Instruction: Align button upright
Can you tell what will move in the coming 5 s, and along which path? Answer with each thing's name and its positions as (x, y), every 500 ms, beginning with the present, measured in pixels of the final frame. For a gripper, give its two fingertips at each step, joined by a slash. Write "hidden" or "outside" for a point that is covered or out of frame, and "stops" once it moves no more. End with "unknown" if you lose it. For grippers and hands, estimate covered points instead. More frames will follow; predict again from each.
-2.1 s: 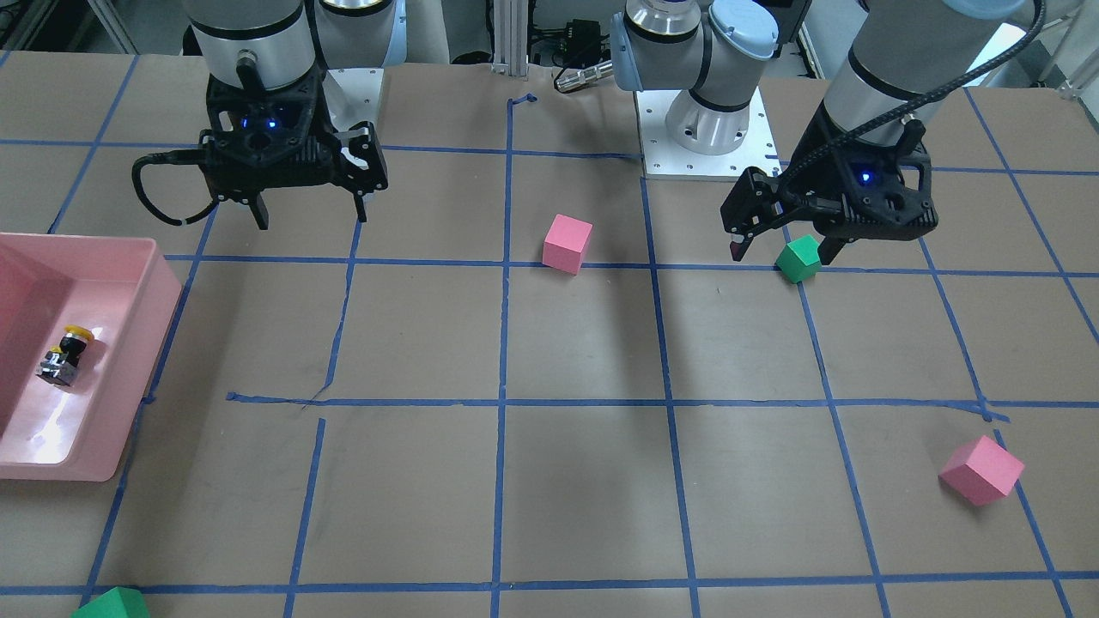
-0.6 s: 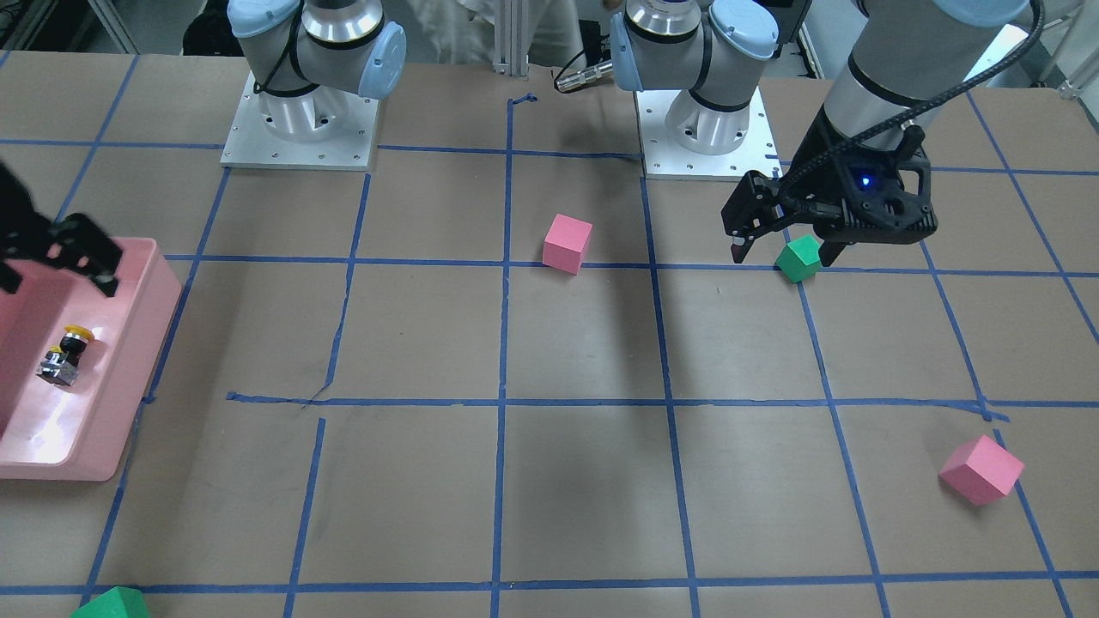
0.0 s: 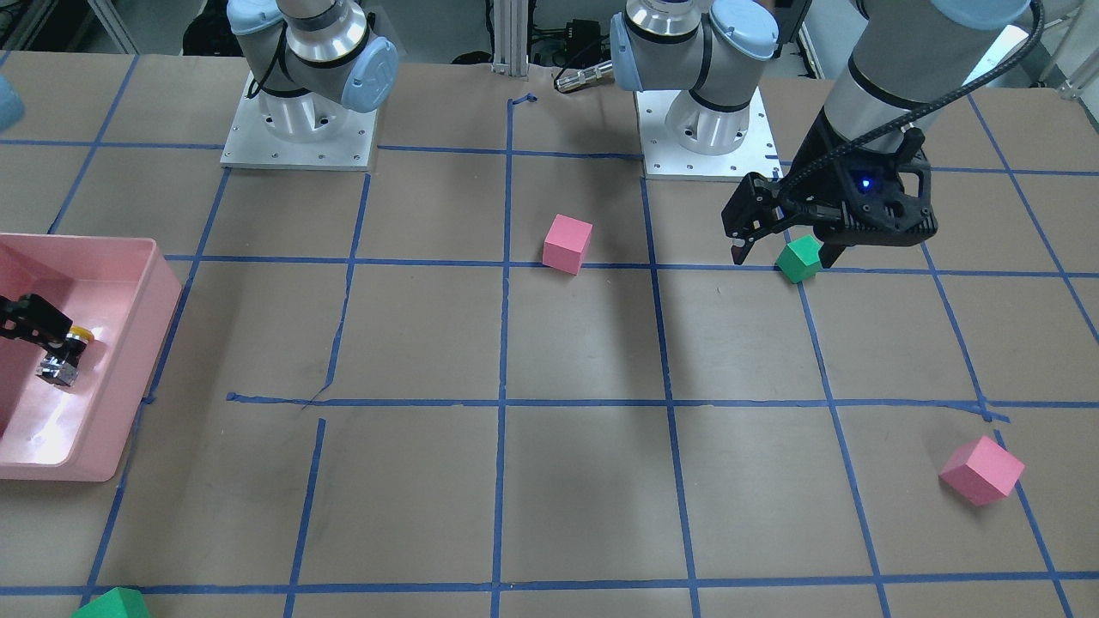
black push button with yellow cap: (65, 355) (65, 355) (65, 355) (65, 355) (66, 356) (74, 357) (47, 350) (24, 342) (196, 345) (368, 347) (463, 353)
robot's right gripper: (63, 355)/outside (84, 362)/(14, 359) (94, 366)/(27, 363) (101, 363)/(34, 359) (108, 362)/(43, 360) (100, 361)/(63, 360) (60, 364)/(34, 364) (20, 353)/outside (133, 343)/(103, 346) (360, 339)/(333, 341) (525, 345)/(501, 347)

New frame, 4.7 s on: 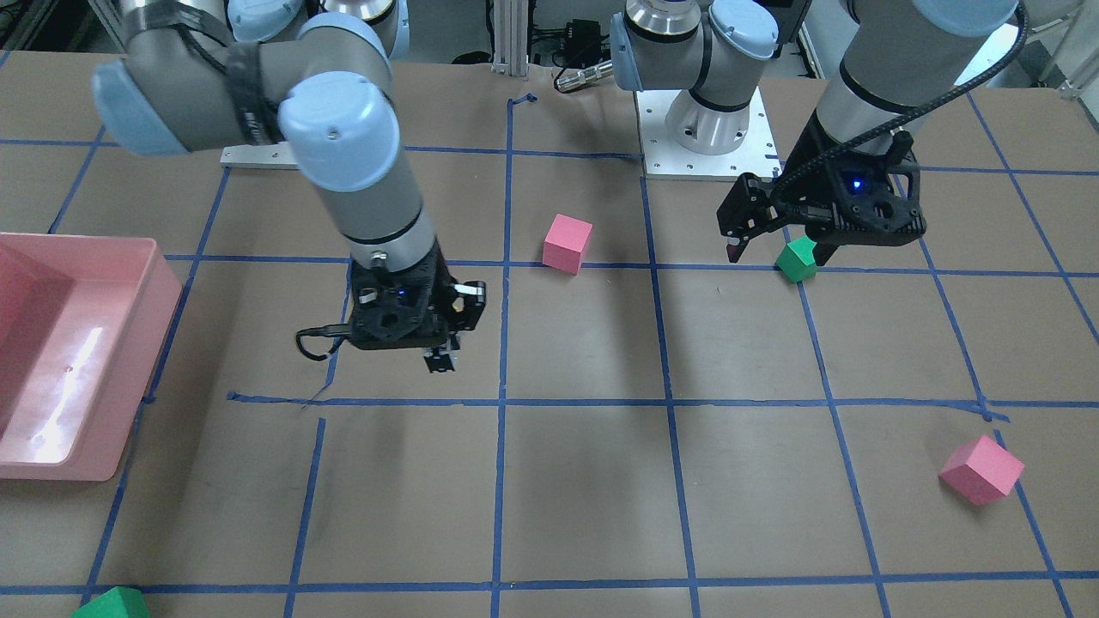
black push button with yellow cap: (440, 348) (479, 356) (519, 364) stops
robot's left gripper: (811, 258)/(733, 256) (811, 257)/(733, 255) (811, 258)/(733, 256) (812, 258)/(734, 256) (813, 258)/(734, 256) (814, 256)/(735, 254) (818, 262)/(739, 261) (816, 274)/(738, 272) (722, 298)/(647, 292) (611, 306)/(543, 302) (576, 321)/(514, 317)
robot's right gripper: (447, 340)/(422, 342) (549, 355)/(526, 357) (543, 365)/(522, 368) (533, 361)/(512, 364) (534, 356)/(507, 361) (530, 335)/(469, 347) (411, 238)/(333, 254) (337, 203)/(246, 218) (329, 207)/(236, 222) stops

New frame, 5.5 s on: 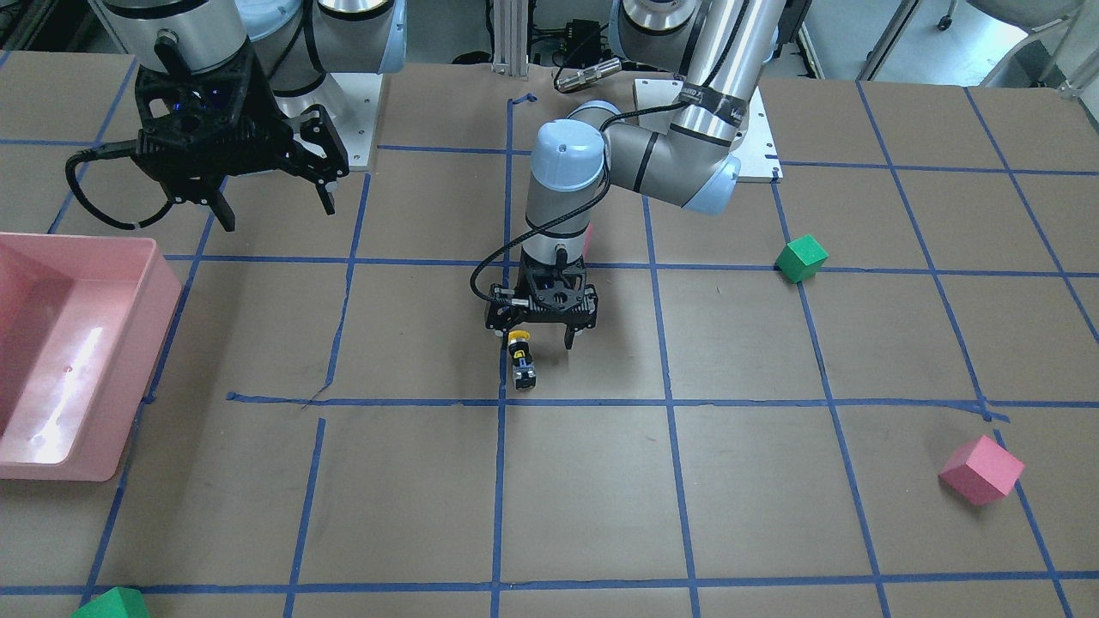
black push button with yellow cap: (520, 360) (519, 360) (518, 360) (512, 351) (506, 343) (503, 335) (500, 328) (499, 323) (502, 325) stops
robot's left gripper: (566, 343)/(508, 344) (552, 352)/(497, 352) (523, 353)/(503, 354) (505, 346)/(487, 353) (502, 335)/(492, 349) (490, 309)/(483, 324) (492, 308)/(485, 323) (494, 307)/(487, 323) (513, 305)/(498, 339) (544, 322)/(525, 371) (619, 358)/(585, 400)

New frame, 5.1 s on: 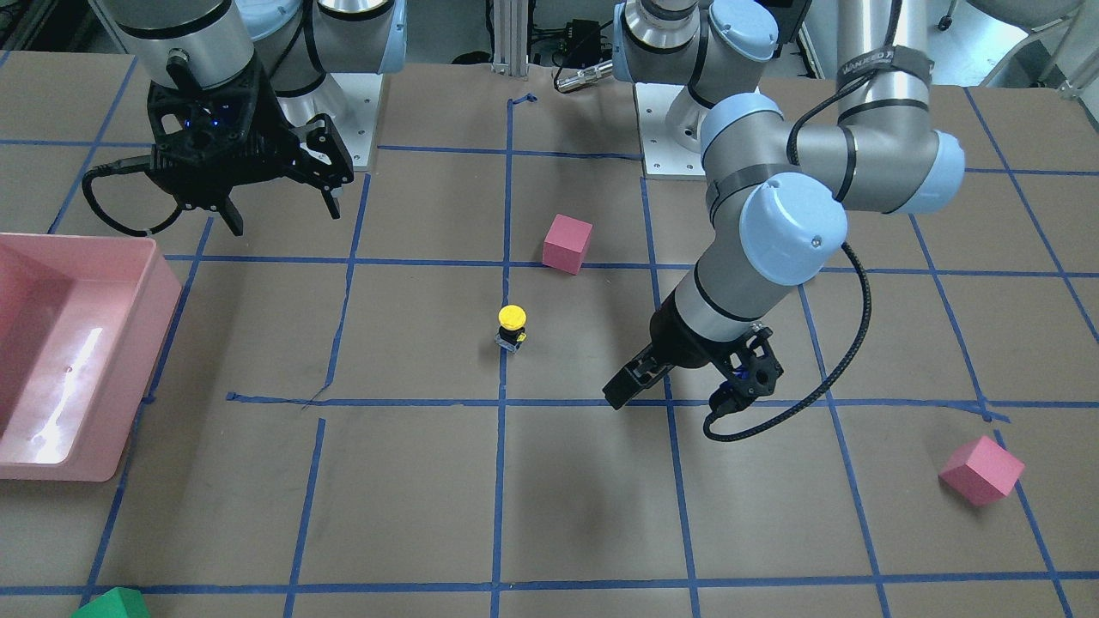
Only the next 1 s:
robot's left gripper: (649, 362)/(606, 400) (731, 344)/(660, 356) (764, 305)/(683, 304)

